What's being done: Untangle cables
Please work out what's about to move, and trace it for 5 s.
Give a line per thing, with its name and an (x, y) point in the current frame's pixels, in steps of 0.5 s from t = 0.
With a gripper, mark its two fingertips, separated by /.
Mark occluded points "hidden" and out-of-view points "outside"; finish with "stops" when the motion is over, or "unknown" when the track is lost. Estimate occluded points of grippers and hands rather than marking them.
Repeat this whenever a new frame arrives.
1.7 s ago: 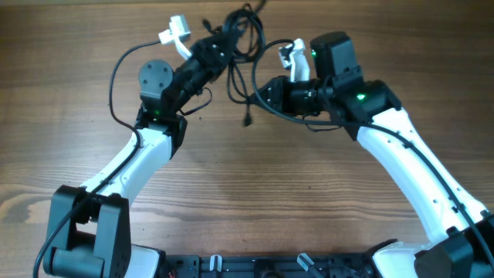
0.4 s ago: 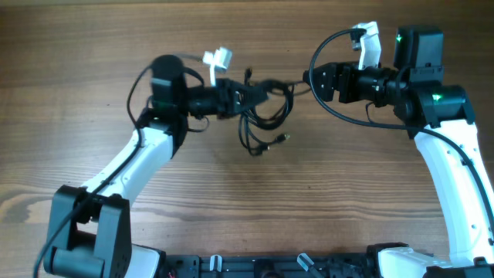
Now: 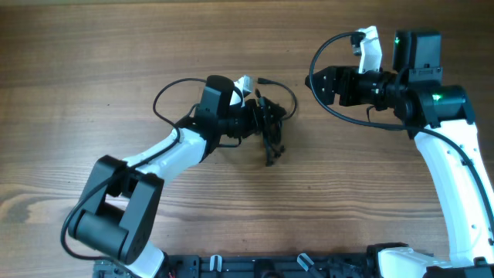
thick black cable: (273, 119) (276, 119) (276, 119) (274, 118) (272, 117) (270, 116) (286, 96) (289, 92) (282, 86) (283, 72) (312, 77)
black USB cable: (272, 130) (274, 128) (275, 128) (273, 127) (270, 125) (267, 124) (284, 101) (289, 97) (281, 90) (276, 74) (290, 78)
thin black cable: (272, 127) (273, 125) (273, 125) (271, 124) (269, 123) (267, 121) (284, 98) (289, 94) (281, 88) (276, 73) (289, 76)
robot's left gripper: (274, 118)/(283, 113) (229, 123)/(252, 105) (247, 114)/(281, 107) (263, 114)/(265, 113) (253, 119)/(268, 117) (257, 116)/(257, 116) (273, 78)/(273, 78) (275, 84)/(275, 84) (272, 86)/(272, 85) (250, 57)/(250, 57) (254, 68)/(254, 68)
robot's right gripper: (307, 80)/(332, 78) (308, 82)/(334, 81) (310, 84)/(336, 83) (311, 85)/(338, 85) (311, 85)/(339, 85) (311, 85)/(339, 85) (307, 83)/(328, 82) (301, 78)/(313, 80) (290, 76)/(292, 77) (335, 85)/(335, 85) (416, 74)/(416, 74)

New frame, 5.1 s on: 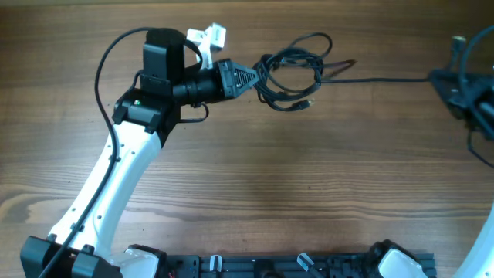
thick black cable: (318, 78) (270, 79) (285, 89) (284, 91) (288, 88) (310, 87) (307, 96) (310, 102) (254, 102) (258, 88) (279, 75)
black USB cable: (293, 79) (254, 75) (273, 80) (273, 85) (284, 83) (320, 77) (344, 93) (351, 107) (284, 113) (275, 100) (291, 96)
thin black cable: (292, 77) (253, 76) (272, 81) (272, 85) (281, 85) (310, 83) (324, 97) (329, 107) (267, 108) (265, 93) (284, 83)
robot's left gripper: (256, 75)/(256, 75) (227, 73)/(227, 73) (258, 76)/(258, 76) (262, 77)/(262, 77) (263, 75)/(264, 75) (256, 87)/(256, 87) (255, 92)/(255, 92) (248, 89)/(248, 89) (204, 86)/(204, 86) (225, 91)/(227, 91) (251, 47)/(251, 47)
robot's right gripper: (436, 73)/(436, 74) (439, 65)/(449, 81) (318, 76)/(334, 68) (276, 81)/(284, 77) (266, 81)/(270, 79) (360, 48)/(360, 48) (411, 72)/(411, 72) (421, 92)/(422, 92) (422, 90)/(424, 92) (385, 80)/(395, 88) (328, 81)/(338, 82)

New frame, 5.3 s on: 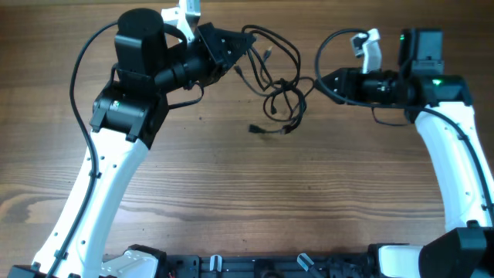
thick black cable: (276, 76) (278, 67) (272, 61) (289, 65) (290, 90) (317, 93) (307, 97) (309, 105) (297, 109) (293, 108) (292, 104)
black USB cable: (286, 100) (289, 91) (283, 82) (317, 78) (316, 93) (329, 102) (319, 104) (316, 114) (304, 118) (300, 112) (300, 106)
thin black cable: (279, 85) (281, 76) (275, 69) (304, 70) (306, 90) (325, 99) (314, 101) (312, 111) (300, 114) (297, 110) (296, 102)
robot's left gripper: (251, 39)/(251, 39) (251, 21)/(252, 21) (250, 14)/(250, 13) (232, 48)/(232, 48) (207, 85)/(215, 81) (235, 80)/(261, 79) (295, 91)/(311, 99) (312, 103)/(312, 103) (311, 94)/(311, 94) (306, 89)/(306, 89) (295, 93)/(295, 93)
robot's right gripper: (315, 84)/(326, 84) (297, 85)/(310, 80) (282, 89)/(291, 86) (310, 63)/(311, 63) (341, 59)/(342, 59) (315, 68)/(316, 68) (315, 67)/(315, 67) (317, 69)/(318, 70) (321, 80)/(343, 85) (301, 95)/(314, 94) (301, 90)/(302, 90)

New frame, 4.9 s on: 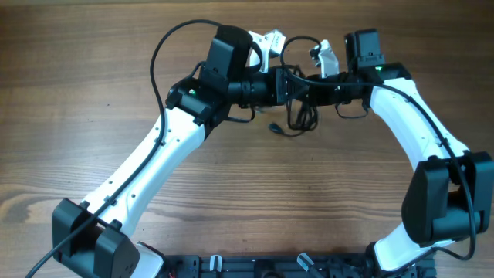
thick black cable: (296, 105) (275, 101) (236, 98) (188, 91) (161, 86) (181, 72) (205, 68) (234, 103) (251, 113) stops
black USB cable: (302, 108) (293, 98) (301, 100) (323, 101) (325, 108) (290, 123) (287, 128) stops
thin black cable: (299, 105) (284, 91) (293, 92) (316, 94) (313, 102) (277, 118) (275, 124) stops
robot's left gripper: (304, 87)/(304, 87) (224, 102)/(224, 102) (132, 95)/(132, 95) (113, 77)/(113, 76) (46, 76)/(46, 76) (144, 38)/(144, 38) (164, 5)/(164, 5) (218, 62)/(218, 62) (243, 73)/(243, 73) (252, 81)/(252, 81) (247, 78)/(251, 77)
robot's right gripper: (295, 93)/(296, 93) (306, 86)/(307, 86) (359, 93)/(361, 94) (373, 90)/(375, 92) (403, 87)/(404, 88) (319, 74)/(341, 81) (295, 74)/(313, 76) (272, 71)/(289, 69) (248, 80)/(258, 63) (246, 64)/(258, 46) (262, 48)/(262, 48)

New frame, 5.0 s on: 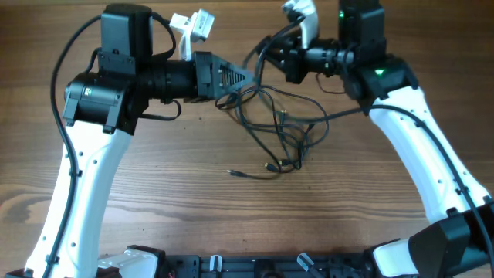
thick black cable: (251, 112) (294, 64) (400, 47) (455, 63) (440, 70) (422, 71) stops
black USB cable: (287, 128) (287, 128) (287, 128) (287, 128) (287, 128) (288, 128) (289, 129) (291, 129) (293, 130) (291, 127) (261, 129)
thin black cable: (275, 124) (275, 124) (275, 124) (275, 124) (275, 124) (275, 124) (277, 125) (279, 126) (282, 128) (280, 121) (251, 90)
robot's left gripper: (247, 78)/(251, 77) (188, 78)/(219, 66) (177, 84)/(211, 71) (177, 84)/(211, 71) (177, 84)/(212, 71) (222, 95)/(250, 87) (280, 130)/(295, 126) (264, 128)/(289, 123) (266, 129)/(283, 126) (272, 116)/(272, 116) (251, 18)/(251, 18)
robot's right gripper: (262, 48)/(262, 48) outside outside outside outside (446, 23)/(463, 53) (423, 27)/(447, 54) (422, 28)/(448, 55) (423, 29)/(449, 55) (423, 29)/(449, 55) (414, 28)/(441, 50)

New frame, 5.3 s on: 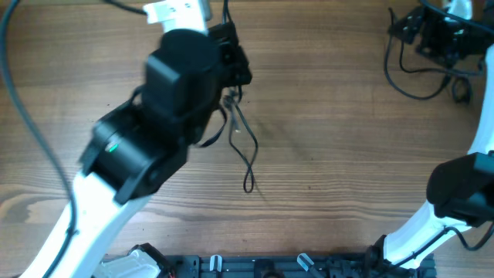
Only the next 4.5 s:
black USB cable: (241, 131) (229, 129) (218, 127) (253, 81) (307, 77) (309, 60) (459, 81) (454, 107) stops
thin black cable: (232, 69) (205, 66) (178, 62) (184, 48) (139, 73) (120, 104) (150, 81) (200, 72) (222, 75) (231, 78)
robot's left gripper: (230, 25)/(231, 25) (160, 24)/(160, 24) (147, 22)/(147, 22) (135, 38)/(135, 38) (68, 64)/(69, 64) (60, 72)/(60, 72) (124, 58)/(124, 57) (187, 51)/(188, 51) (217, 47)/(217, 47) (203, 45)/(203, 45)
robot's right gripper: (383, 32)/(409, 48) (264, 62)/(288, 55) (207, 110)/(224, 93) (275, 61)/(275, 61) (348, 48)/(349, 48) outside outside outside (385, 13)/(402, 19) (264, 68)/(273, 41)

